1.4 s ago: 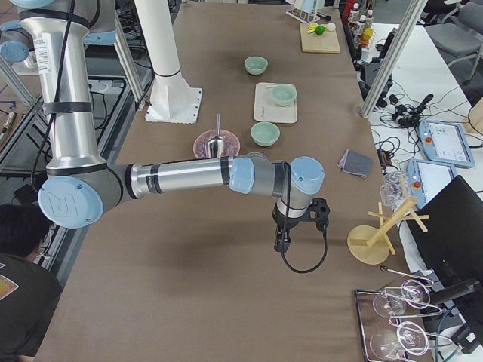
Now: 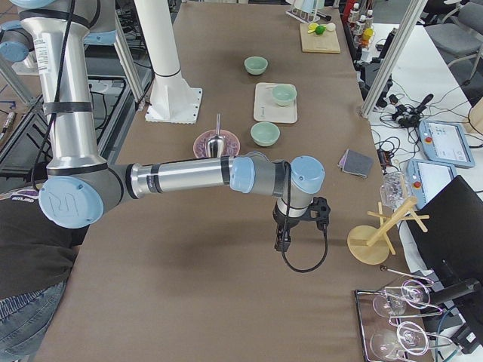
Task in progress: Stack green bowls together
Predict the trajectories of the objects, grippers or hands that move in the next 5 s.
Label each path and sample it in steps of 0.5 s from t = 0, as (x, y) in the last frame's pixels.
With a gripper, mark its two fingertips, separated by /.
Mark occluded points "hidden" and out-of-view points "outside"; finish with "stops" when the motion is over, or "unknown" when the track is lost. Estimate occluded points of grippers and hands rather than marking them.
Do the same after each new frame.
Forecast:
robot's left gripper: outside outside outside outside/(283, 1) (281, 2)/(283, 8) (281, 12)/(283, 16) (279, 21)/(283, 26) (270, 35)/(273, 41) (264, 42)/(266, 49) (259, 48)/(261, 55) (257, 52)/(258, 59)
robot's right gripper: (278, 220)/(278, 246) (278, 219)/(279, 245) (282, 215)/(282, 241) (287, 206)/(288, 231) (297, 186)/(299, 209) (299, 172)/(303, 192) (296, 166)/(301, 185) (295, 163)/(300, 180) (290, 154)/(293, 170) (288, 140)/(291, 157) (289, 136)/(292, 153)

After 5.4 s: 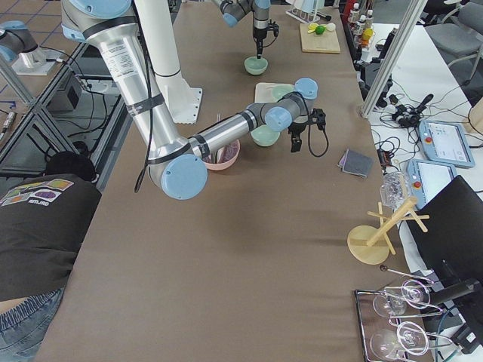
green bowl: (256, 66) (257, 66) (259, 66) (261, 66) (263, 64) (265, 63) (266, 63) (267, 63) (269, 63) (271, 64) (274, 66)
robot's left gripper: (257, 55)/(257, 59) (257, 56)/(257, 59) (258, 58)/(258, 58) (257, 56)/(257, 56) (258, 52)/(259, 53) (262, 53)/(262, 54) (264, 54)/(264, 54) (265, 54)/(265, 54) (265, 53)/(265, 54) (266, 53)/(266, 54) (270, 56)/(270, 56)
robot's right gripper: (290, 134)/(293, 151) (290, 134)/(292, 150) (289, 133)/(291, 150) (289, 133)/(291, 150) (285, 134)/(288, 151) (278, 135)/(281, 150) (269, 136)/(272, 150) (266, 139)/(268, 149) (264, 142)/(265, 143) (265, 140)/(265, 140) (268, 135)/(268, 136)

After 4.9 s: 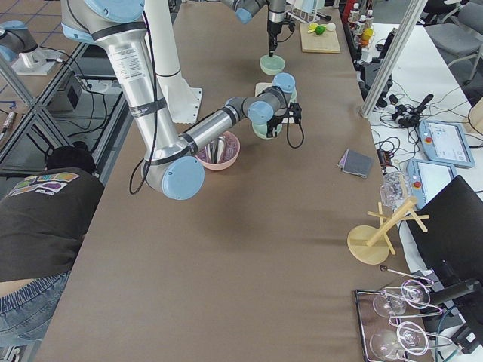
green bowl: (272, 65) (280, 70) (287, 75) (293, 78) hidden hidden hidden hidden hidden hidden hidden
green bowl: (267, 127) (268, 126) (268, 124) (270, 121) (274, 112) (278, 106) stops
robot's left gripper: (269, 55)/(269, 56) (277, 59)/(278, 60) (285, 64)/(285, 64) (287, 70)/(287, 71) (283, 76)/(283, 76) (282, 78)/(282, 78) stops
robot's right gripper: (268, 136)/(268, 137) (268, 134)/(268, 135) (268, 133)/(268, 134) (269, 131)/(269, 131) (274, 123)/(274, 124) (279, 116)/(279, 117) stops

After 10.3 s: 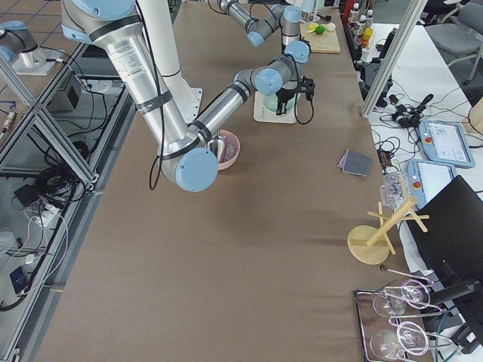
green bowl: (278, 102) (284, 92) (290, 81) (291, 78) (290, 81) (288, 84) (287, 86) stops
robot's left gripper: (283, 73)/(288, 81) (282, 60)/(286, 67) (281, 46)/(283, 53) stops
robot's right gripper: (278, 114)/(278, 114) (279, 102)/(279, 102) (286, 90)/(286, 90) (294, 85)/(294, 86) (289, 88)/(289, 88) (287, 91)/(287, 91) (285, 93)/(285, 93) stops

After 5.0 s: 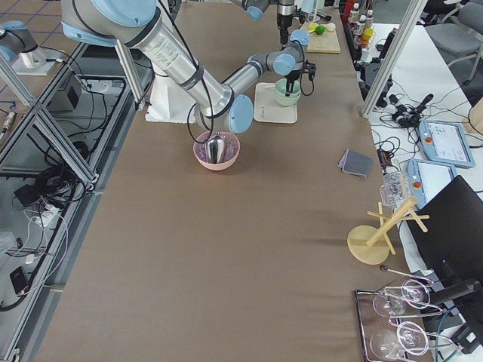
robot's left gripper: (281, 43)/(282, 50) (281, 44)/(282, 50) (281, 44)/(282, 51) (281, 44)/(282, 51) (281, 44)/(282, 51) (281, 44)/(282, 51) (281, 44)/(282, 51) (283, 40)/(285, 46) (288, 22)/(289, 30) (291, 3)/(291, 11) outside
robot's right gripper: (286, 95)/(286, 96) (286, 95)/(286, 96) (286, 96)/(286, 96) (287, 96)/(287, 96) (287, 97)/(287, 97) (287, 96)/(287, 97) (287, 91)/(287, 99) (289, 88)/(289, 101) (294, 109)/(295, 123) (303, 146)/(308, 163) (300, 186)/(305, 208)

